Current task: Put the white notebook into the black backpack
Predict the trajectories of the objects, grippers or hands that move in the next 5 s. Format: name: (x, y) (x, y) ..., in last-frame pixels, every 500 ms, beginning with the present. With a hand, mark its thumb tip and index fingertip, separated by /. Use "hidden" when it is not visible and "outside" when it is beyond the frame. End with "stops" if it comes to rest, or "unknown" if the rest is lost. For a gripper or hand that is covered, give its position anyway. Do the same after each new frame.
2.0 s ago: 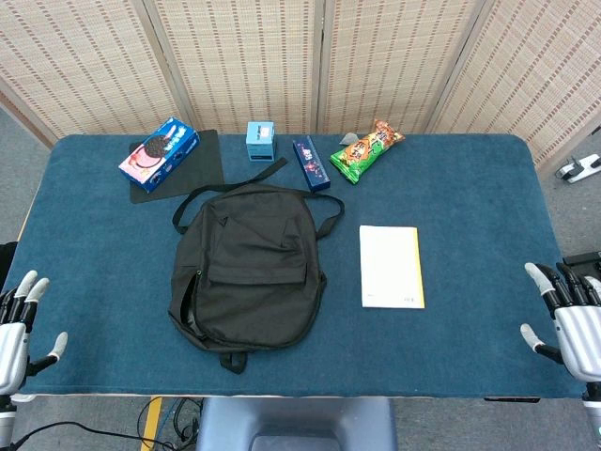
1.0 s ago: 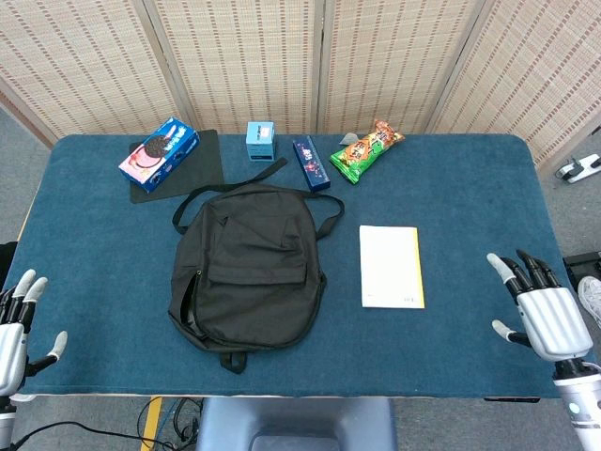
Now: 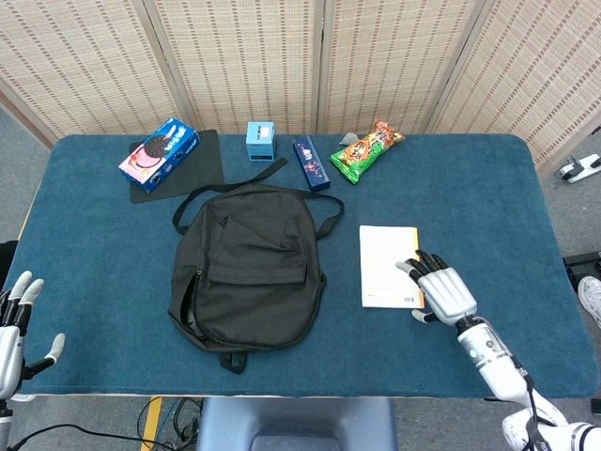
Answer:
white notebook: (392, 267) (392, 267) (391, 267) (390, 265) (390, 261) (392, 247) (392, 241) (393, 238) (393, 236) (398, 232) (411, 222)
left robot hand: (61, 335)/(41, 281) (61, 337)/(41, 282) (59, 337)/(39, 283) (59, 337)/(39, 283) (58, 336)/(39, 283) (60, 335)/(39, 281) (62, 333)/(42, 279) (63, 332)/(42, 278) (66, 327)/(47, 273) (94, 320)/(87, 267) (153, 320)/(171, 269)
right robot hand: (414, 312)/(397, 264) (393, 310)/(376, 266) (385, 311)/(367, 266) (382, 309)/(364, 267) (379, 302)/(367, 269) (379, 282)/(370, 263) (380, 272)/(372, 253) (382, 267)/(380, 252) (390, 261)/(389, 247) (409, 246)/(405, 231) (436, 223)/(431, 204)

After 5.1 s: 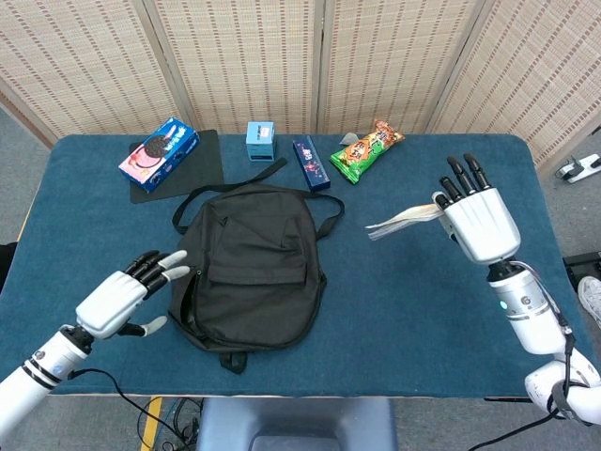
white notebook: (413, 220) (427, 218) (430, 218) (432, 219) (434, 220) (429, 216) (391, 238) (329, 270) (279, 291) (268, 294) (266, 297)
left robot hand: (164, 319)/(188, 270) (206, 336)/(240, 294) (212, 340)/(246, 301) (226, 328)/(252, 287) (233, 312)/(245, 289) (234, 287)/(238, 273) (226, 246)/(222, 227) (233, 230)/(227, 211) (234, 223)/(228, 204) (232, 222)/(226, 203) (229, 224)/(223, 205)
right robot hand: (441, 218)/(436, 198) (459, 217)/(455, 197) (462, 219)/(459, 199) (464, 220)/(462, 201) (466, 220)/(464, 201) (460, 219)/(460, 201) (425, 245)/(424, 227) (362, 276)/(356, 259) (300, 294)/(289, 280) (272, 303)/(262, 294) (267, 315)/(260, 312)

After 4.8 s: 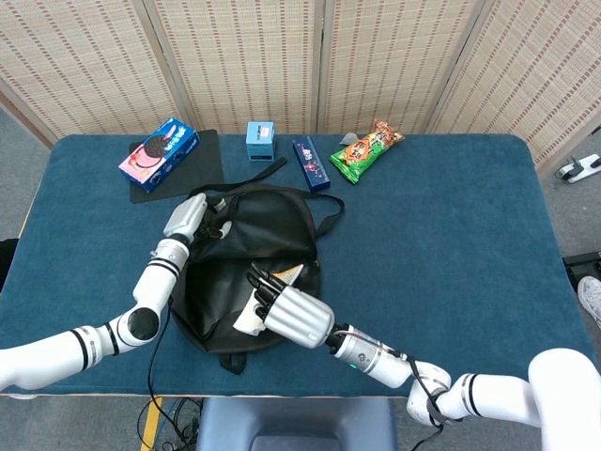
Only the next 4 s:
white notebook: (268, 300) (264, 294) (256, 286) (247, 279) (246, 273) (248, 272) (248, 276) hidden hidden
left robot hand: (230, 223)/(224, 204) (227, 225)/(222, 207) (228, 225)/(223, 206) (228, 224)/(223, 206) (223, 222)/(217, 203) (221, 224)/(214, 206) (215, 234)/(222, 211) (183, 251)/(187, 221) (160, 263)/(162, 228)
right robot hand: (264, 317)/(256, 311) (270, 312)/(263, 313) (263, 306)/(256, 308) (255, 301)/(248, 304) (259, 291)/(253, 291) (257, 291)/(247, 275) (303, 283)/(287, 264) (380, 284)/(360, 248) (433, 286)/(409, 238)

